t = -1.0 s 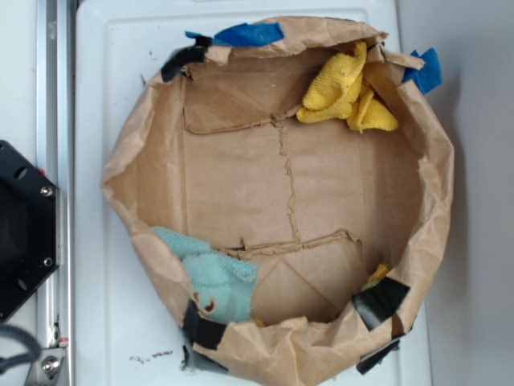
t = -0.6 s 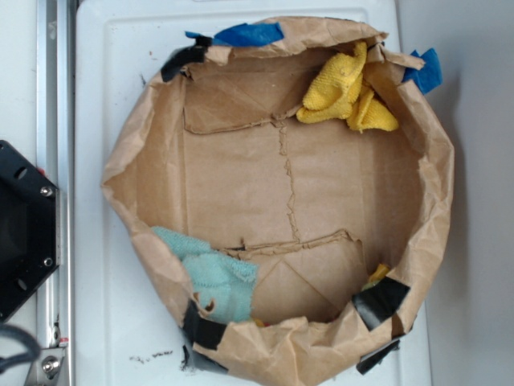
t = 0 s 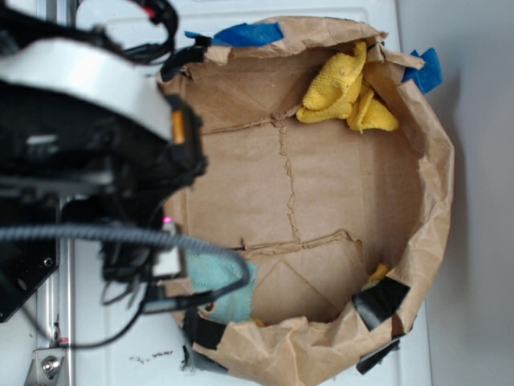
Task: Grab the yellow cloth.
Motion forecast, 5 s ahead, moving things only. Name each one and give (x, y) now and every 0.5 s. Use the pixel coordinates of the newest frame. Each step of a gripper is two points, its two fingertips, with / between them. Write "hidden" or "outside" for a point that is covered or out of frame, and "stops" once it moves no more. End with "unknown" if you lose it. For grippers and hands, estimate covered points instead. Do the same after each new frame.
yellow cloth: (346, 94) (346, 94) (346, 94) (346, 91) (345, 89) (345, 89) (346, 89) (346, 90) (346, 95) (322, 160) (294, 195)
black robot gripper: (167, 261)/(173, 165) (241, 241)/(244, 155) (278, 225)/(279, 146) (293, 197)/(290, 124) (316, 182)/(296, 114) (338, 171)/(324, 102) (350, 151)/(337, 82) (352, 139)/(341, 80) (347, 117)/(343, 96) (306, 176)/(308, 160) (277, 211)/(281, 194)

